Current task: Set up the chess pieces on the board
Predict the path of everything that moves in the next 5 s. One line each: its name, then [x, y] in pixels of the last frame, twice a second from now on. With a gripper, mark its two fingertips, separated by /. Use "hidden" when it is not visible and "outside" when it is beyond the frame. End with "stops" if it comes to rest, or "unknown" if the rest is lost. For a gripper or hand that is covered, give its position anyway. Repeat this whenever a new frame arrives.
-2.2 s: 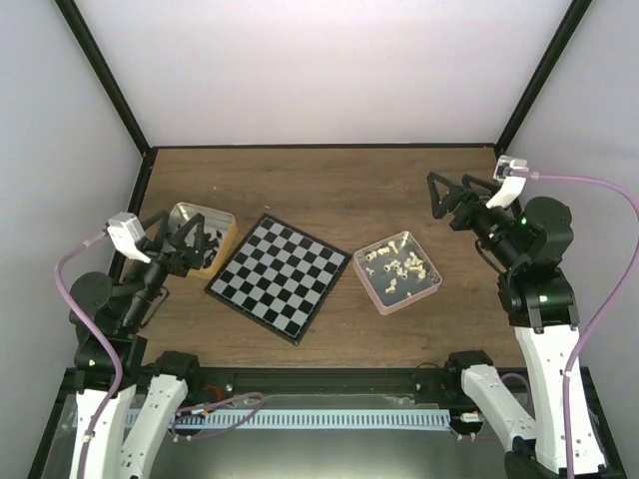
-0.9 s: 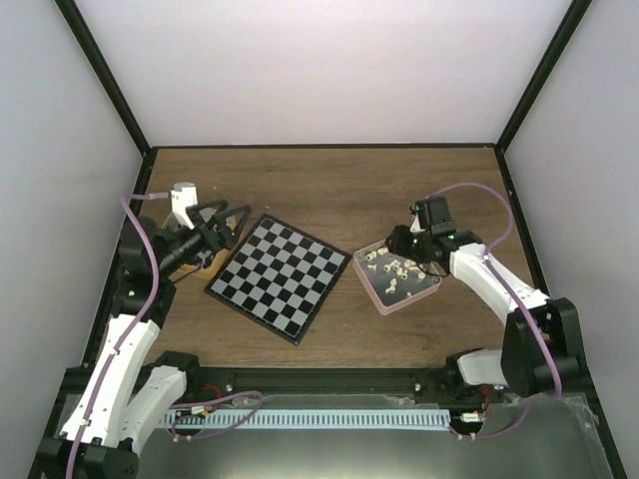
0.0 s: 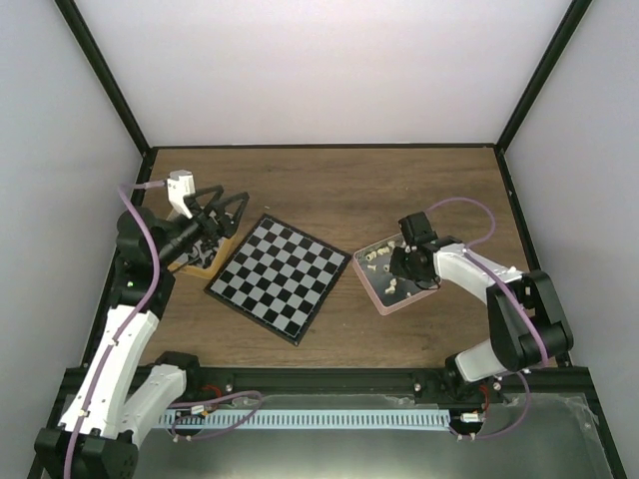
left gripper: [221, 188]/[247, 195] [217, 188]/[244, 195] [204, 188]/[234, 194] [197, 190]/[229, 193] stops
right gripper: [396, 274]/[401, 267] [388, 264]/[391, 259] [337, 257]/[340, 252] [322, 258]/[326, 252] [324, 259]/[328, 253] [331, 257]/[335, 251] [338, 256]/[343, 249] [366, 269]/[372, 263] [387, 284]/[393, 279] [388, 285]/[393, 281] [375, 271]/[379, 267]

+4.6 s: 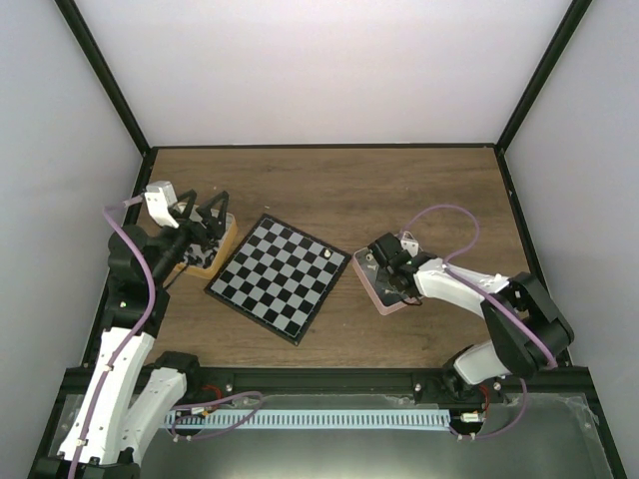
right gripper: [388, 285]/[392, 281] [371, 266]/[374, 262] [334, 261]/[336, 257] [328, 264]/[331, 259] [322, 266]/[326, 261] [317, 268]/[321, 263] [316, 268]/[321, 262] [315, 267]/[321, 260] [347, 266]/[354, 260] [380, 266]/[387, 260] [384, 270]/[391, 264]

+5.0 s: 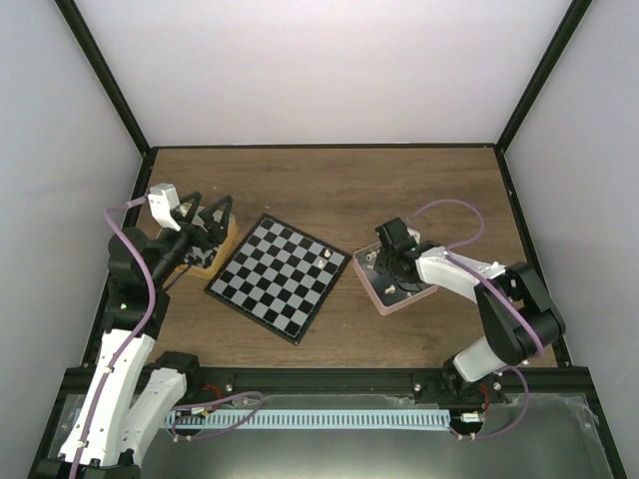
white chess piece: hidden hidden hidden [313, 256] [304, 262] [302, 269] [303, 275] [301, 279] hidden hidden hidden
left gripper: [199, 194]/[231, 197] [202, 193]/[233, 197] [235, 202]/[256, 207] [290, 219]/[295, 224] [300, 238]/[299, 245] [301, 257]/[300, 264] [301, 266]/[302, 273] [301, 271]/[301, 277] [293, 271]/[292, 279] [290, 273]/[288, 284] [300, 284]/[297, 293]
right gripper: [384, 270]/[391, 264] [385, 270]/[390, 264] [363, 267]/[366, 263] [324, 264]/[326, 260] [306, 269]/[308, 264] [304, 274]/[305, 269] [304, 280]/[305, 274] [303, 284]/[305, 277] [317, 278]/[317, 264] [333, 272]/[331, 253] [340, 272]/[337, 255]

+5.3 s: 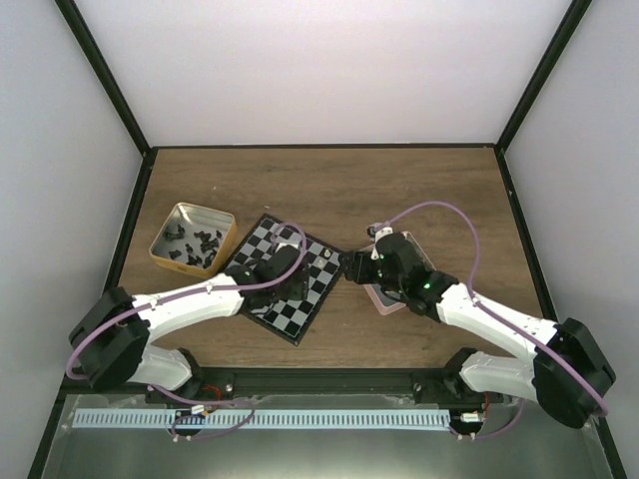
left gripper: [306, 289]/[302, 297] [303, 290]/[298, 297] [304, 290]/[298, 297] [314, 294]/[308, 301] [317, 293]/[310, 301] [314, 284]/[307, 295] [297, 249]/[293, 264] [268, 230]/[264, 254] [265, 227]/[261, 255] [280, 233]/[274, 260] [322, 255]/[311, 278]
right gripper: [343, 272]/[340, 256] [345, 275]/[342, 259] [348, 275]/[346, 259] [356, 274]/[354, 259] [360, 273]/[358, 257] [363, 273]/[361, 257] [374, 271]/[374, 256] [380, 261]/[385, 250] [387, 253]/[392, 245] [386, 250]/[389, 245] [361, 251]/[362, 246]

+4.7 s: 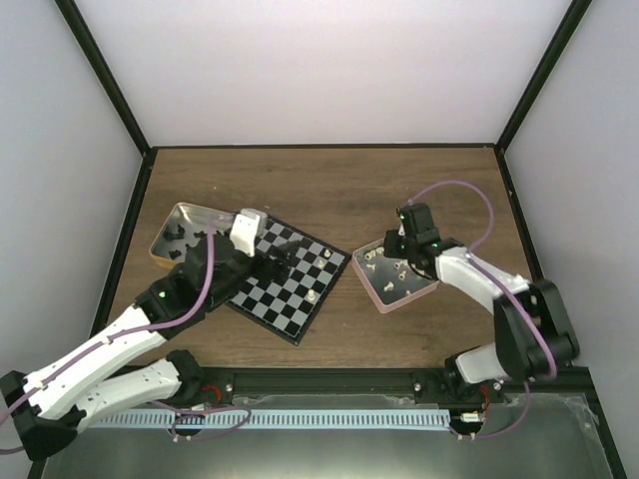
white chess piece: hidden [343, 242] hidden [327, 252] [331, 245] [327, 237] [326, 236] [319, 235] [319, 254] hidden hidden
left gripper: [300, 242]/[292, 265] [337, 262]/[323, 286] [340, 248]/[333, 263] [337, 246]/[331, 257] [337, 236]/[332, 246] [333, 228]/[327, 239] [331, 226]/[326, 237] [326, 228]/[319, 247] [266, 222]/[266, 248] [223, 219]/[233, 251] [192, 218]/[210, 255]
right gripper: [385, 250]/[386, 244] [346, 251]/[347, 246] [336, 260]/[337, 256] [333, 262]/[335, 255] [337, 251]/[339, 245] [334, 242]/[336, 238] [332, 241]/[334, 236] [325, 238]/[327, 234] [323, 257]/[325, 251] [310, 288]/[313, 283] [300, 310]/[305, 306]

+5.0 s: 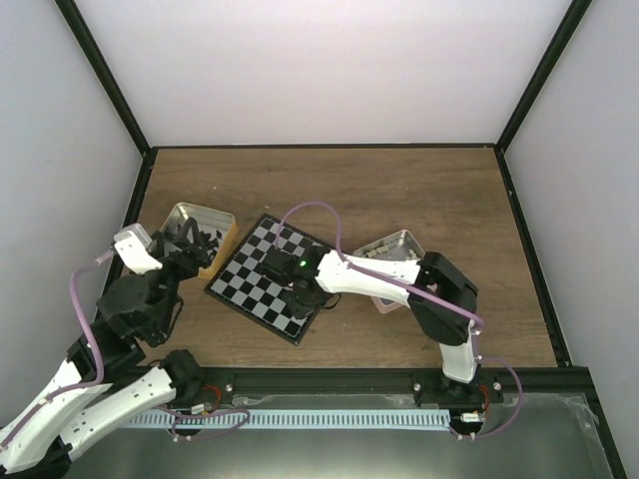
white chess piece: hidden hidden hidden hidden [402, 275] [402, 275] [402, 275] [402, 275] hidden hidden [341, 249]
left gripper: [192, 219]/[210, 255] [191, 219]/[209, 256] [192, 219]/[210, 256] [194, 219]/[211, 255] [199, 219]/[213, 254] [207, 220]/[219, 254] [213, 220]/[225, 257] [213, 219]/[225, 257] [216, 219]/[228, 256] [237, 222]/[243, 255] [293, 233]/[288, 261]
right gripper: [300, 310]/[305, 306] [300, 309]/[305, 304] [300, 309]/[305, 304] [297, 309]/[306, 301] [338, 268]/[344, 261] [386, 257]/[393, 251] [390, 264]/[397, 258] [395, 273]/[401, 268] [397, 275]/[401, 271] [384, 261]/[386, 256] [356, 252]/[357, 247]

